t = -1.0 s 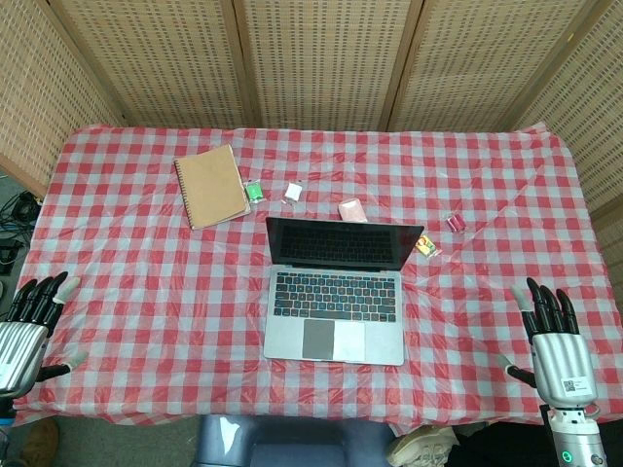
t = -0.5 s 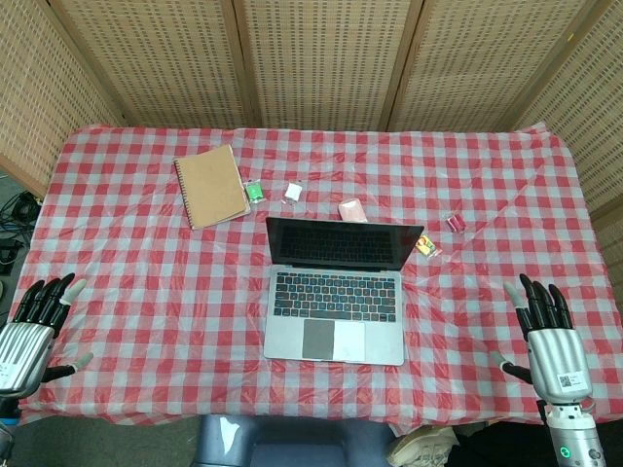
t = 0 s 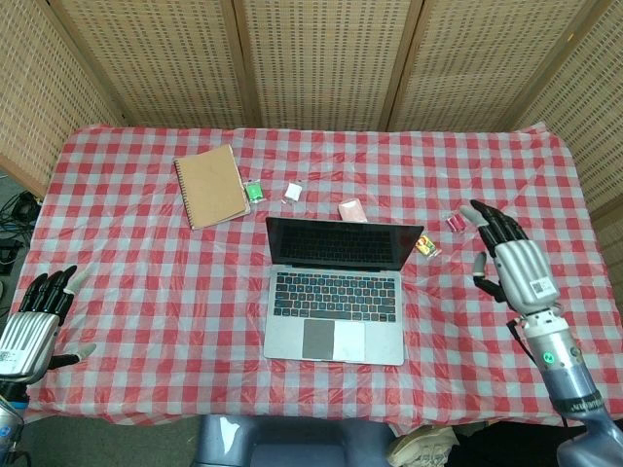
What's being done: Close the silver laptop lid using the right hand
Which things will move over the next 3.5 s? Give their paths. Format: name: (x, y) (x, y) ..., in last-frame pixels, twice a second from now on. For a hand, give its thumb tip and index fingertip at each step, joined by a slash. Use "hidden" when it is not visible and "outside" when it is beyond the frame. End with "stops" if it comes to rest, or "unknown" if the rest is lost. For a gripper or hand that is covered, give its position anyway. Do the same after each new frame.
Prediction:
silver laptop: (338, 290) (338, 290) (337, 292) (334, 304) (333, 314) stops
right robot hand: (482, 254)/(461, 208) (402, 222)/(378, 202) (376, 229)/(355, 221) (366, 249)/(346, 249) (356, 292)/(340, 296) (359, 332)/(347, 334) (370, 333)/(359, 330) (376, 317)/(357, 308)

